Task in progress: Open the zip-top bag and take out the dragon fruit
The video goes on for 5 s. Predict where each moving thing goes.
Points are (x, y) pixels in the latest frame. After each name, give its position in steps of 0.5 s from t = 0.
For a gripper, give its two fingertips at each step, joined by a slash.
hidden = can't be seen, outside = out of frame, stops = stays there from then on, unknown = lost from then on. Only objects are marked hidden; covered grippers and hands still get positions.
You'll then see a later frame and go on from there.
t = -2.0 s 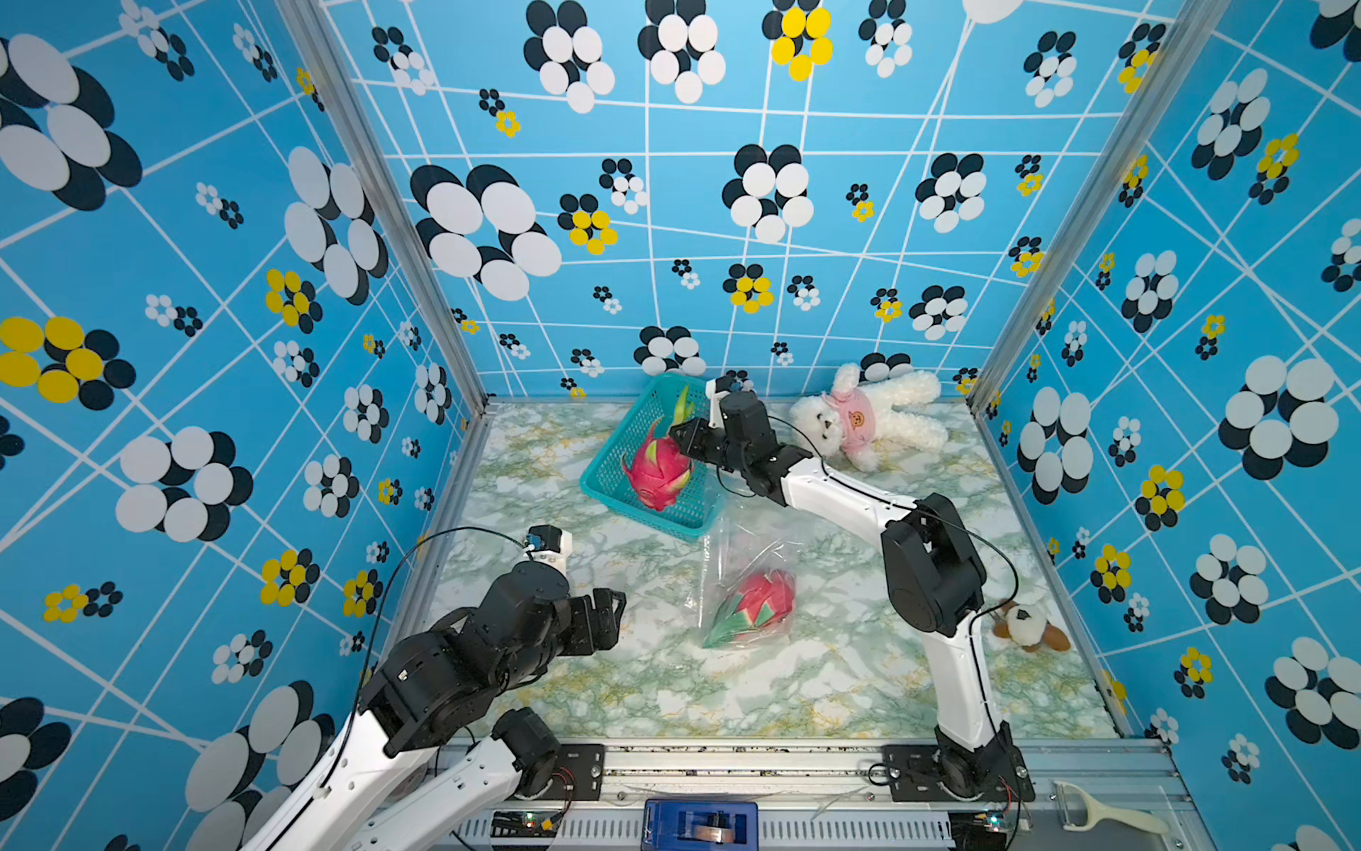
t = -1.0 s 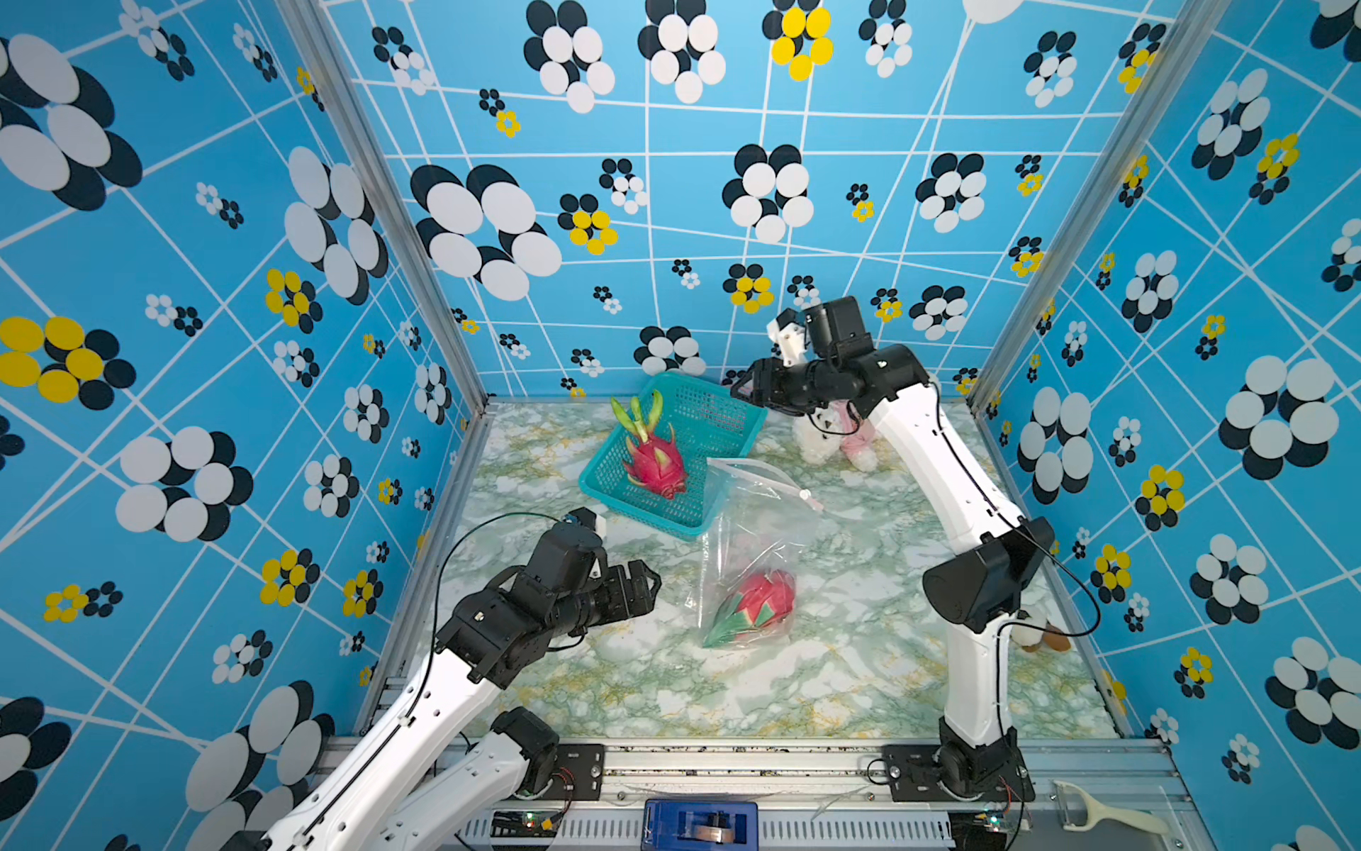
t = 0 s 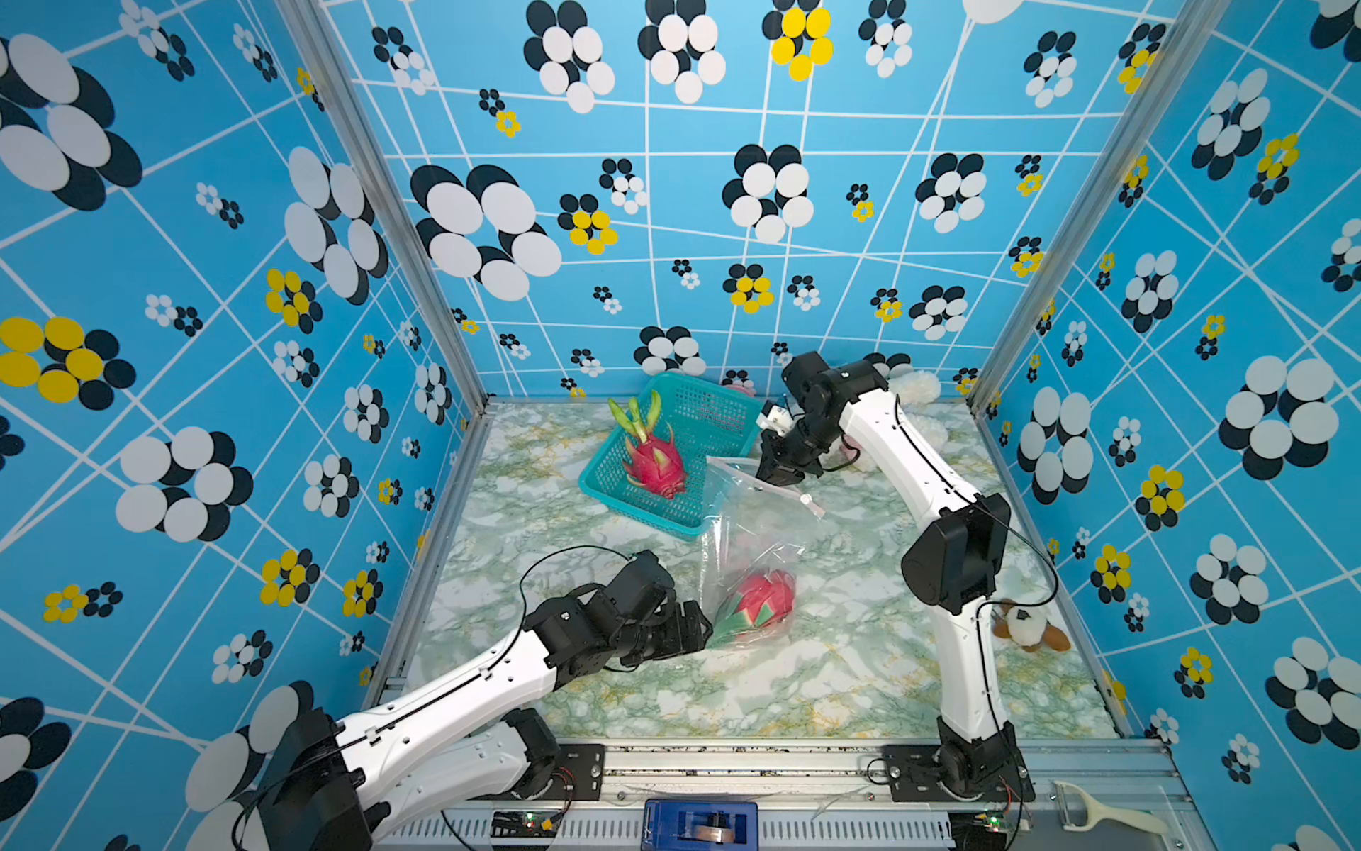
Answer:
clear zip-top bag: (753, 555) (759, 564) (789, 566) (794, 571) (798, 572) (800, 575) (806, 594) (815, 621) (817, 628) stops
dragon fruit with short green tips: (757, 602) (759, 602) (797, 598) (799, 595) (800, 594) (800, 595) (803, 607) (802, 635) (805, 639) (807, 640) (788, 637)
robot's left gripper: (666, 642)/(711, 630) (701, 649)/(747, 641) (746, 601)/(793, 606) (724, 613)/(772, 608) (729, 625)/(768, 607) (728, 622)/(760, 602) (746, 591)/(754, 587) (731, 585)/(758, 576) (739, 628)/(765, 620) (755, 625)/(767, 621) (765, 611)/(765, 611)
robot's right gripper: (756, 486)/(760, 487) (797, 576)/(809, 578) (801, 570)/(826, 574) (798, 539)/(823, 543) (788, 549)/(814, 554) (787, 551)/(814, 556) (796, 576)/(823, 581) (802, 608)/(828, 619) (801, 608)/(827, 621) stops

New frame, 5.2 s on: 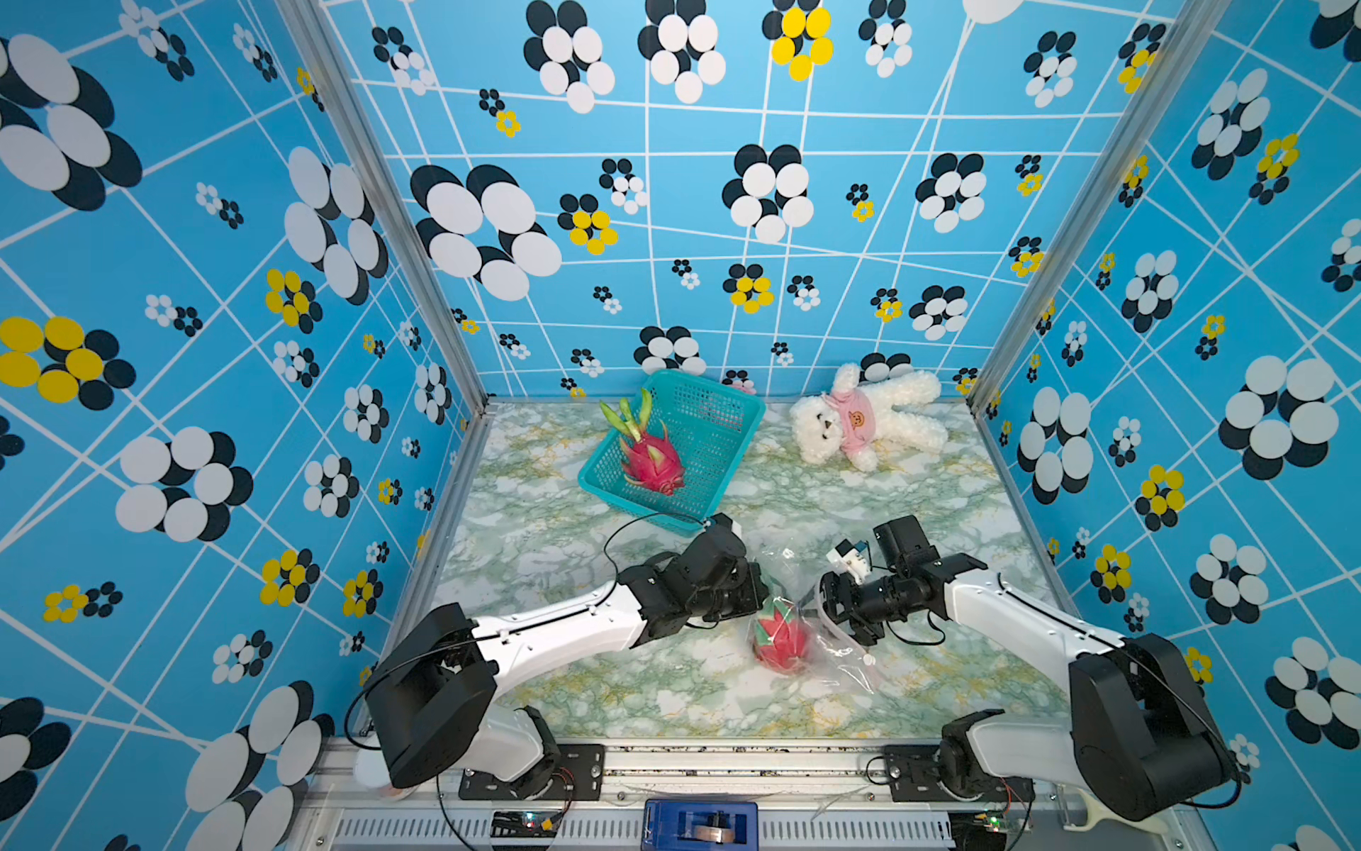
clear zip-top bag: (806, 634) (774, 622) (764, 625) (743, 641) (717, 655) (711, 653) (705, 654) (713, 650) (716, 646) (707, 657) (709, 655)
dragon fruit with short green tips: (780, 636) (750, 608) (740, 633) (728, 647) (712, 655) stops
robot's left gripper: (767, 592)/(767, 591) (774, 564)/(774, 564) (754, 576)/(755, 575) (675, 646)/(675, 646) (667, 667)/(667, 667) (666, 662)/(667, 662) (681, 653)/(682, 653) (684, 632)/(684, 632) (680, 636)/(681, 636) (694, 649)/(695, 649) (696, 647)/(697, 647)
robot's right gripper: (795, 613)/(820, 632) (784, 611)/(808, 628) (777, 582)/(792, 594) (763, 608)/(773, 615) (739, 629)/(755, 630) (759, 616)/(774, 615) (727, 635)/(744, 634) (739, 634)/(762, 633) (741, 633)/(760, 637) (724, 651)/(749, 655) (729, 650)/(751, 656)

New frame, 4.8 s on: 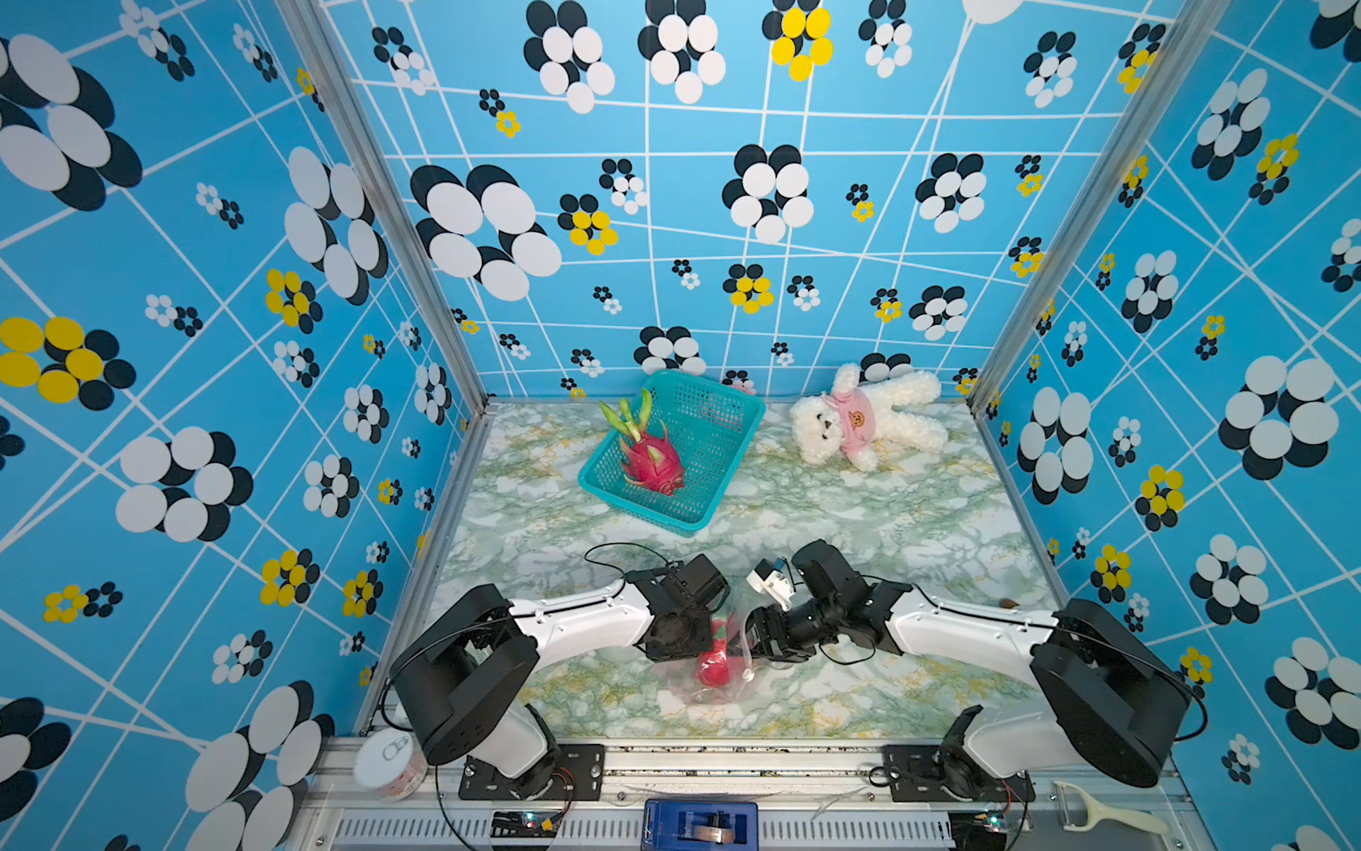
clear zip-top bag: (706, 655) (715, 653) (723, 641) (731, 614) (735, 596) (734, 602) (738, 605) (722, 628) stops
dragon fruit with short green tips: (717, 657) (723, 653) (732, 646) (717, 617) (726, 600) (753, 620) (765, 618) stops
robot's left gripper: (694, 648)/(694, 648) (699, 642)/(700, 642) (728, 585)/(729, 584) (727, 563)/(728, 563) (689, 536)/(690, 536) (659, 566)/(660, 566) (665, 570)/(665, 570) (603, 616)/(628, 604) (675, 580)/(698, 577) (735, 618)/(749, 618) (731, 630)/(743, 629)
robot's right gripper: (727, 651)/(749, 655) (738, 642)/(756, 647) (749, 631)/(769, 634) (756, 605)/(758, 605) (800, 583)/(800, 583) (808, 602)/(808, 602) (802, 595)/(802, 595) (801, 579)/(818, 586) (826, 605)/(844, 613) (814, 626)/(833, 635) (776, 627)/(799, 636)

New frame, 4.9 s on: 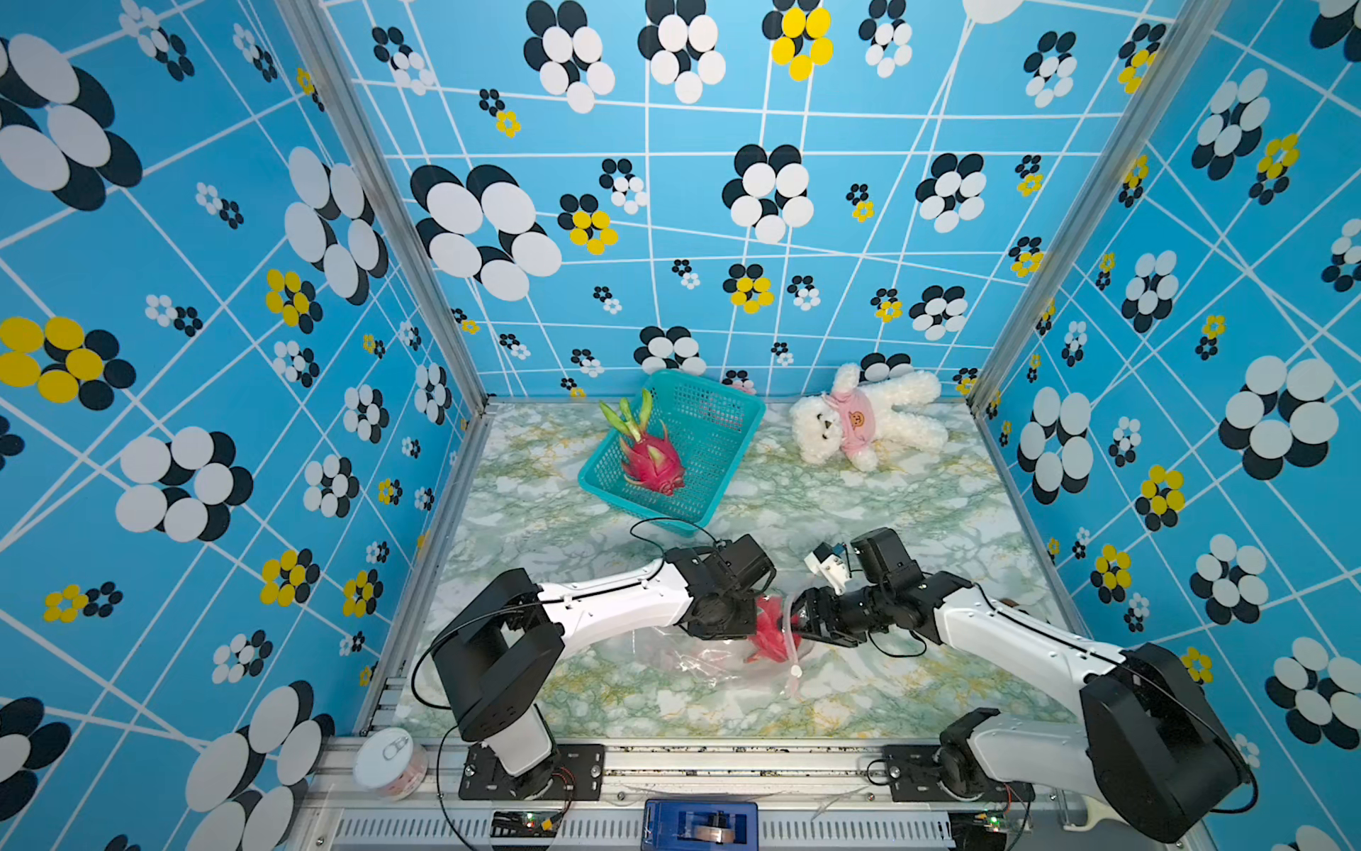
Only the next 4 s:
clear zip-top bag: (723, 632) (721, 638) (719, 630) (711, 602) stops
dragon fruit with short green tips: (770, 625) (776, 618) (787, 598) (845, 586) (797, 484) (705, 420) (700, 437) stops
robot's left gripper: (732, 629)/(744, 629) (736, 633)/(747, 633) (716, 640)/(727, 640) (702, 619)/(712, 619) (700, 537)/(732, 536) (565, 554)/(623, 539) (542, 537)/(601, 522) (516, 541)/(572, 528) (540, 520)/(590, 515)
robot's right gripper: (778, 626)/(801, 634) (754, 627)/(787, 636) (771, 613)/(794, 615) (844, 614)/(875, 617) (775, 470)/(802, 478) (695, 426)/(726, 435) (772, 412)/(812, 414) (861, 509)/(906, 505) (864, 518)/(908, 514)

